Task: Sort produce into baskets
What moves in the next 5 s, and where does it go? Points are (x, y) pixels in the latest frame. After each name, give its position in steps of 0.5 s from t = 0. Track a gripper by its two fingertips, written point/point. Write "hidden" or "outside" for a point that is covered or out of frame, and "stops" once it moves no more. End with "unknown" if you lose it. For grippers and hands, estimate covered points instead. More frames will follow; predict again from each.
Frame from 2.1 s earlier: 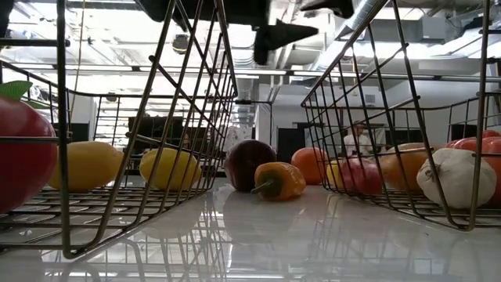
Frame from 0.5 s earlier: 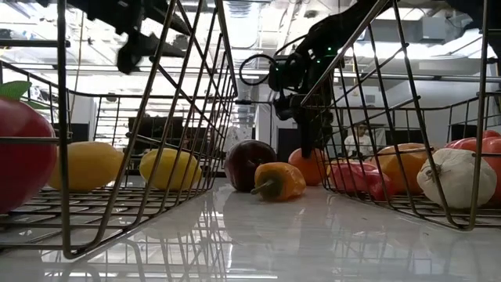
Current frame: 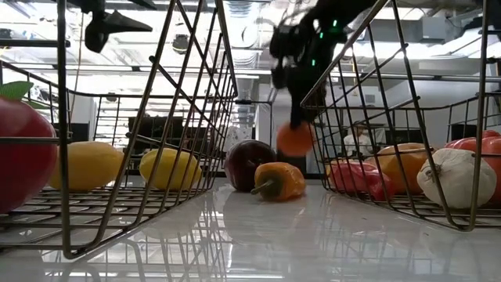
orange: (295, 139) (252, 0) (212, 0) (137, 138) (51, 150) stops
red bell pepper: hidden hidden hidden hidden hidden hidden hidden (260, 121) (289, 52) (353, 44) (441, 76)
robot's left gripper: (153, 29)/(158, 10) (147, 34)/(152, 18) (147, 33)/(151, 15) (146, 32)/(147, 13) (146, 35)/(150, 17) (145, 38)/(151, 21) (145, 38)/(151, 20) (146, 36)/(150, 17) (144, 39)/(148, 22) stops
robot's right gripper: (291, 128)/(298, 134) outside/(254, 0) outside/(220, 14) (222, 25)/(239, 60) (233, 102)/(251, 112) (237, 152)/(255, 155) (238, 169)/(254, 170) (257, 100)/(268, 119) (299, 26)/(305, 58) (337, 28)/(332, 56) (449, 50)/(435, 83)

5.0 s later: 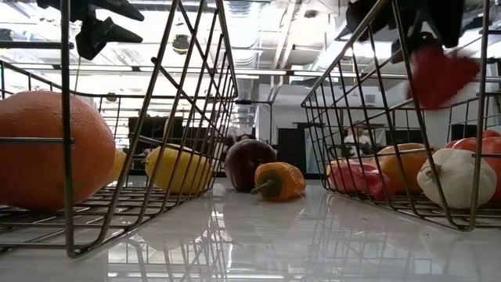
red bell pepper: (441, 76) (453, 132) (452, 136) (452, 136) (452, 136) (446, 136) stops
strawberry: hidden hidden hidden hidden hidden hidden hidden hidden (353, 74) (288, 7) (217, 22)
small red pepper: (361, 179) (358, 179) (355, 179) (355, 179) (355, 179) (351, 180) stops
white garlic bulb: (456, 178) (446, 178) (436, 179) stops
yellow onion: (404, 168) (396, 166) (388, 166) (388, 166) (388, 166) (382, 166) stops
robot's left gripper: (143, 40)/(145, 22) (141, 43)/(144, 25) (140, 41)/(143, 21) (140, 45)/(147, 25) (140, 47)/(148, 27) (140, 46)/(147, 26) (140, 45)/(147, 24) (141, 44)/(147, 24) (140, 42)/(146, 21) (145, 36)/(149, 14) (149, 29)/(154, 8)
robot's right gripper: (449, 50)/(435, 83) (494, 22)/(467, 61) outside outside outside outside outside (435, 125)/(458, 128) (336, 53)/(348, 75) outside/(291, 21) outside/(213, 19)

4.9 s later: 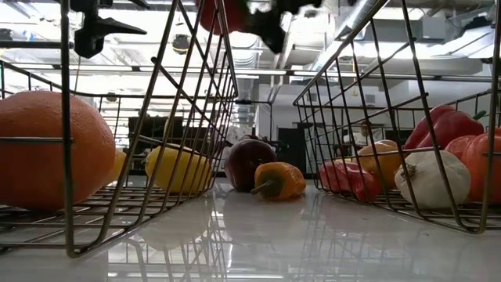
strawberry: (223, 11) (191, 68) (158, 124) (139, 158) stops
small purple eggplant: hidden hidden hidden hidden hidden hidden (293, 178) (295, 178) (295, 178) (295, 175) (297, 162)
robot's right gripper: outside/(226, 24) (212, 10)/(211, 58) (248, 74)/(260, 92) (265, 153)/(282, 155) (268, 174)/(280, 173) (274, 174)/(278, 174) (283, 166)/(284, 166) (278, 142)/(281, 143) (293, 172)/(297, 170) (293, 182)/(295, 180) (298, 170)/(298, 170)

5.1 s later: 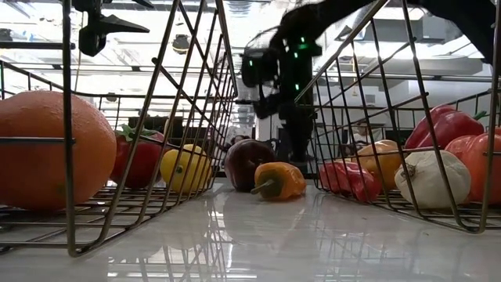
small purple eggplant: (297, 159) (315, 107) (330, 140) (335, 154) stops
robot's left gripper: (150, 30)/(155, 9) (150, 30)/(155, 10) (150, 30)/(155, 9) (151, 26)/(155, 4) (150, 29)/(154, 8) (148, 36)/(153, 16) (148, 36)/(152, 15) (147, 36)/(151, 16) (148, 38)/(153, 18) (158, 36)/(162, 14) (158, 37)/(162, 15)
robot's right gripper: (299, 162)/(299, 161) (318, 108)/(319, 112) (332, 69)/(330, 82) (308, 94)/(314, 102) (335, 145)/(337, 148) (356, 182)/(353, 182) (350, 169)/(349, 170) (280, 75)/(286, 86) outside (181, 2)/(196, 43) (273, 73)/(289, 93)

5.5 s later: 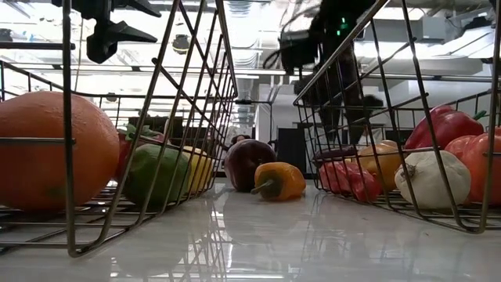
small yellow fruit: (338, 174) hidden hidden hidden hidden (85, 92) hidden hidden hidden hidden hidden
dark red apple: (250, 165) (250, 165) (250, 165) (250, 165) (250, 165) (250, 165) (250, 165) (250, 165) (247, 163) (239, 159) (231, 154)
robot's right gripper: (331, 141)/(354, 145) (324, 170)/(350, 177) (326, 171)/(342, 175) (261, 96)/(272, 112) (214, 20)/(224, 55) (236, 50)/(248, 84) (247, 81)/(245, 103) (252, 106)/(243, 123) (258, 146)/(248, 154) (253, 149)/(246, 153) (238, 131)/(236, 135)

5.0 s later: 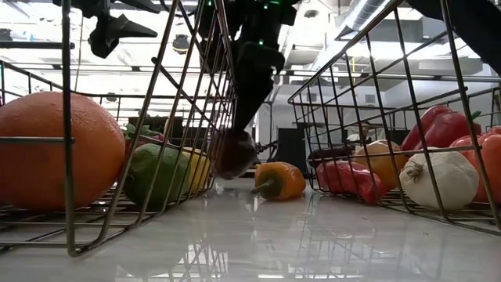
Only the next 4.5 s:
red bell pepper: (440, 136) (440, 136) (440, 136) (440, 136) (444, 136) (455, 136) (460, 136) (460, 136) (462, 135) (465, 135)
small purple eggplant: (330, 156) (330, 156) (330, 156) (330, 156) (332, 156) (341, 156) (348, 156) (348, 156) (350, 156) (354, 155)
dark red apple: (231, 154) (233, 160) (249, 164) (273, 164) (282, 163) (295, 164) (300, 164) (297, 165) (300, 166) (305, 166)
small red pepper: (350, 180) (350, 180) (350, 180) (350, 180) (351, 180) (355, 180) (357, 180) stops
white garlic bulb: (440, 179) (440, 179) (440, 179) (440, 179) (439, 179) (435, 179) (431, 179) stops
yellow onion: (380, 165) (380, 165) (380, 165) (380, 165) (382, 165) (389, 165) (395, 165) (395, 165) (396, 165) (399, 165)
wire basket: (416, 127) (416, 127) (416, 127) (416, 127) (419, 127) (424, 126) (427, 125) stops
robot's left gripper: (158, 34)/(161, 15) (158, 34)/(161, 15) (156, 37)/(160, 18) (156, 35)/(158, 14) (156, 33)/(158, 13) (153, 27)/(154, 6) stops
robot's right gripper: (238, 131)/(236, 135) (236, 139)/(236, 139) (236, 137)/(237, 140) (262, 125)/(262, 140) (270, 155)/(268, 167) (282, 175)/(278, 182) (277, 165)/(276, 168) (268, 138)/(268, 144) (291, 145)/(286, 157) (306, 168)/(296, 172)

